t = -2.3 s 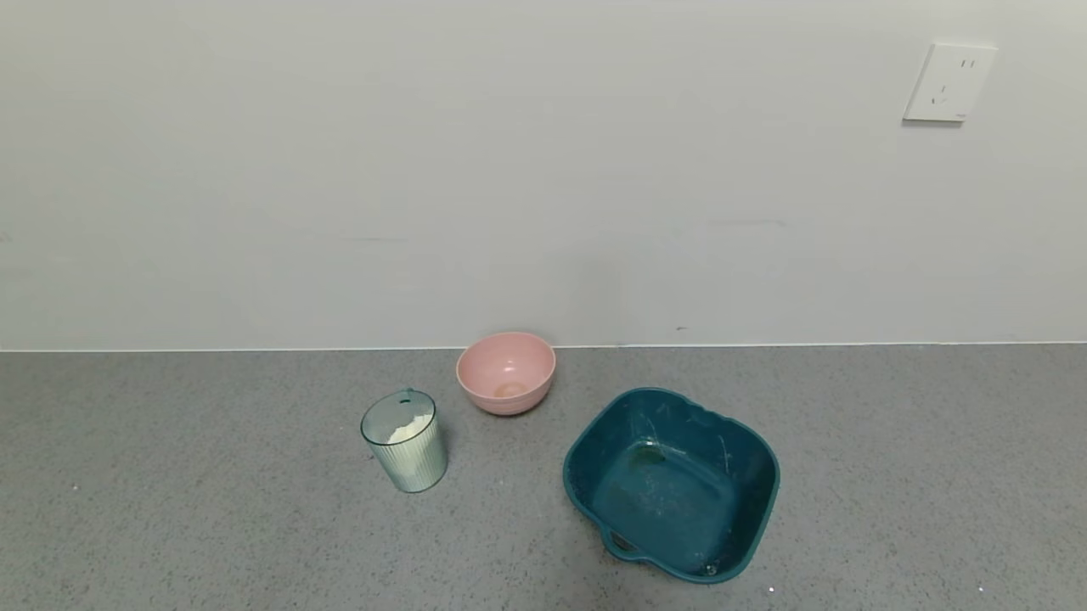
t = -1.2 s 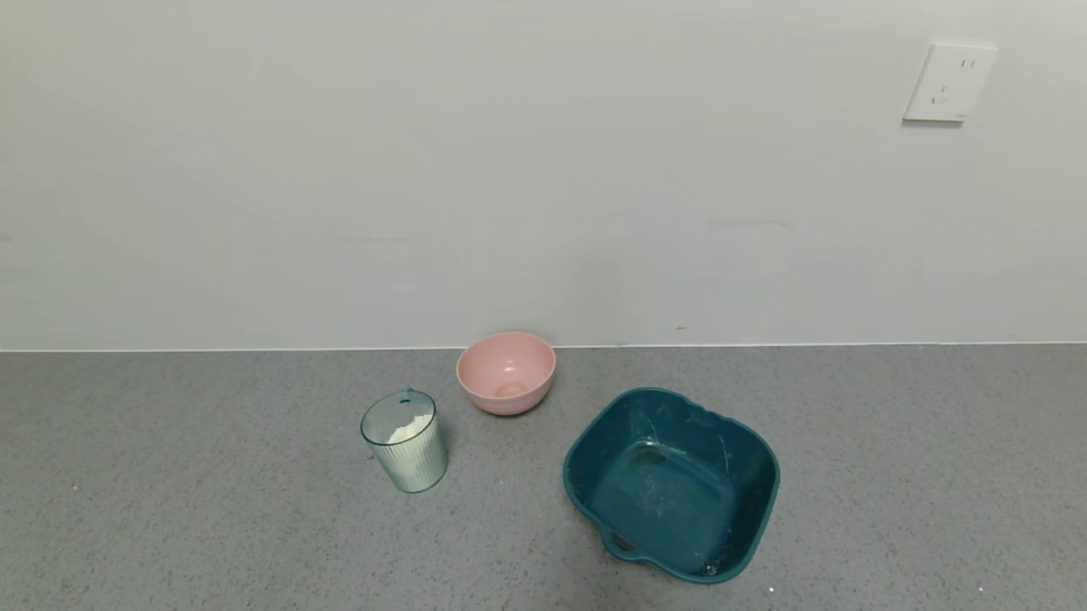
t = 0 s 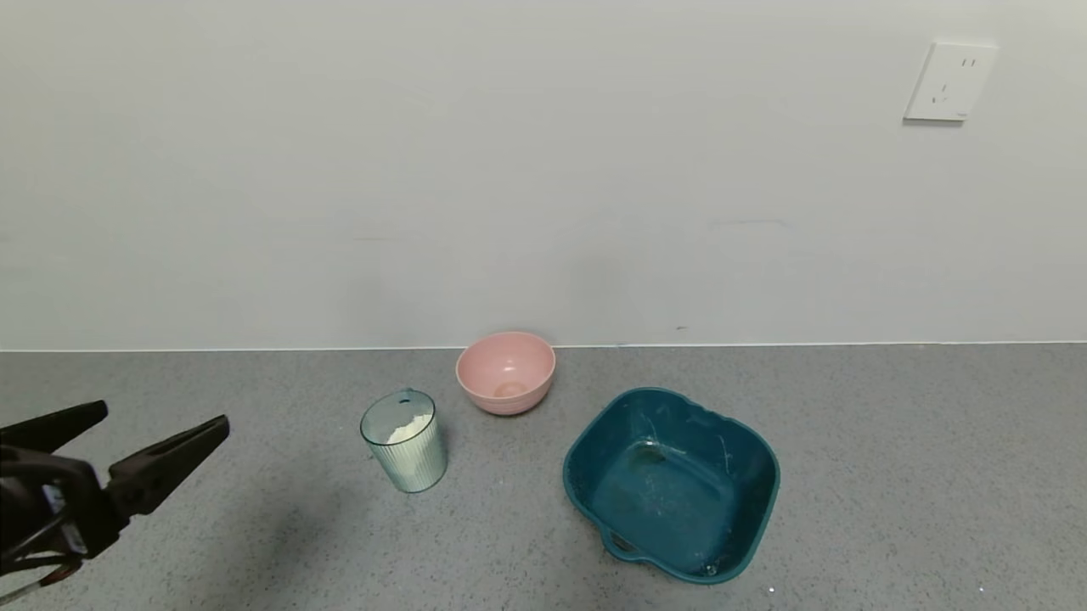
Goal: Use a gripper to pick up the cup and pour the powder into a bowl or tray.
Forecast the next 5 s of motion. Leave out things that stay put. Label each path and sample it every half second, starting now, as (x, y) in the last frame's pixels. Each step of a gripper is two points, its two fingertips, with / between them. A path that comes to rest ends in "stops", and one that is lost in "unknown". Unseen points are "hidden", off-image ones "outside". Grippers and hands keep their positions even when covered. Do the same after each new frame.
ribbed translucent cup: (404, 441) (404, 441) (404, 441) (404, 441) (404, 441) (404, 441) (405, 440) (409, 434) (410, 429) (406, 425) (400, 400)
white powder: (411, 448) (411, 448) (411, 448) (411, 448) (411, 448) (411, 448) (412, 446) (414, 441) (415, 436) (412, 431) (405, 407)
robot's left gripper: (75, 416)/(201, 427) (214, 397)/(313, 412) (274, 427)/(363, 447) (295, 465)/(378, 485) (318, 455)/(397, 473) (345, 449)/(418, 465) (365, 441)/(433, 456) (382, 435)/(447, 448) (385, 434)/(449, 447) (391, 437)/(438, 446) (383, 423)/(432, 434)

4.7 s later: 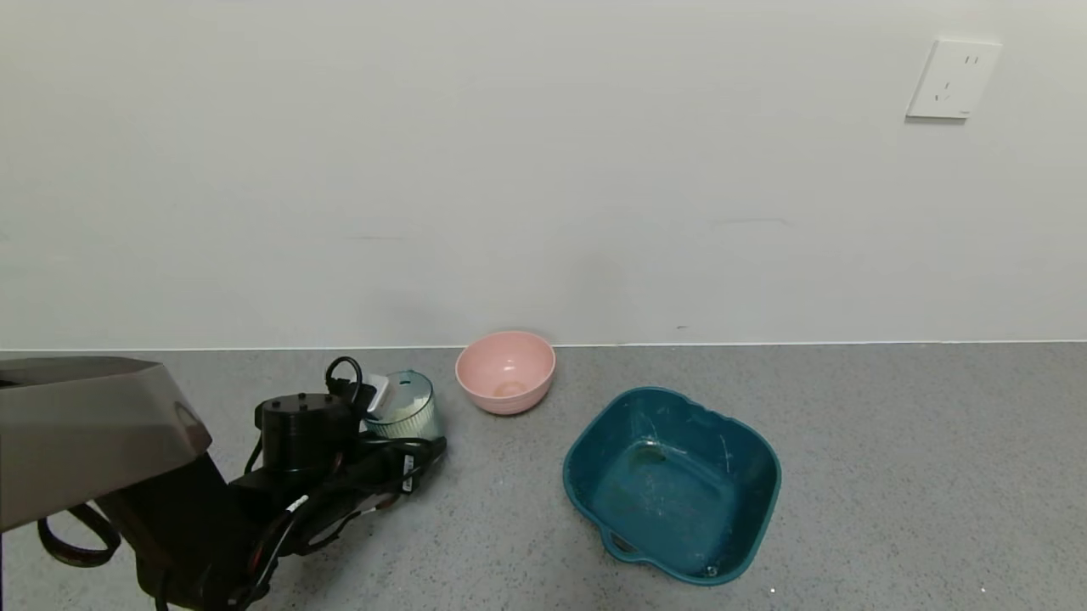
ribbed translucent cup: (404, 421) (401, 380) (450, 331) (491, 345) (532, 358) (566, 369) (588, 380) (592, 386) stops
white powder: (409, 428) (406, 389) (452, 343) (490, 354) (528, 365) (559, 377) hidden (642, 500) stops
robot's left gripper: (389, 433)/(436, 442) (381, 400)/(431, 413) (410, 343)/(464, 369) (459, 333)/(505, 376) (492, 342)/(521, 396) (526, 337)/(533, 394) (562, 326)/(547, 381) (584, 328)/(556, 376) (590, 337)/(549, 378) (594, 342)/(553, 383) (584, 337)/(555, 386)

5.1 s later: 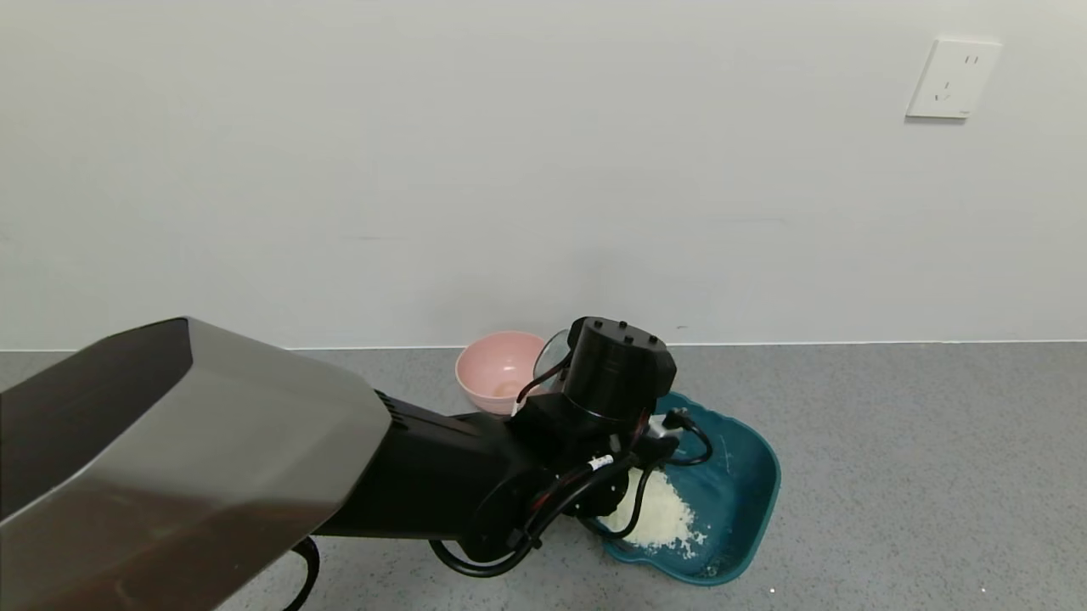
ribbed translucent cup: (593, 389) (583, 382) (545, 355) (501, 341) (457, 333) (427, 340) (423, 379) (420, 417) (418, 440) (419, 450) (419, 459)
robot's left gripper: (582, 337)/(557, 387) (560, 340)/(556, 396) (512, 335)/(534, 388) (451, 318)/(500, 358) (412, 336)/(476, 355) (382, 364)/(450, 365) (370, 398)/(434, 395) (386, 437)/(445, 434) (391, 464)/(448, 463) (393, 474)/(449, 474) (392, 476)/(450, 476)

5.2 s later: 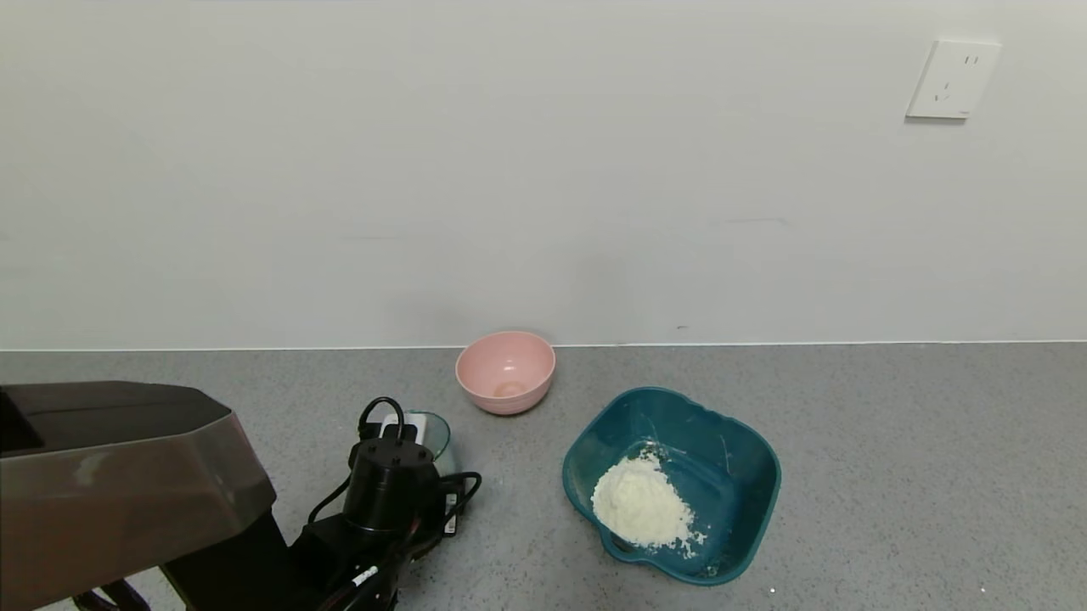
robot's left gripper: (389, 476)/(454, 476) (384, 476)/(457, 477) (362, 465)/(444, 467) (311, 463)/(407, 467) (239, 479)/(352, 485) (157, 528)/(286, 537) (45, 557)/(194, 565) (18, 588)/(159, 592) outside outside outside

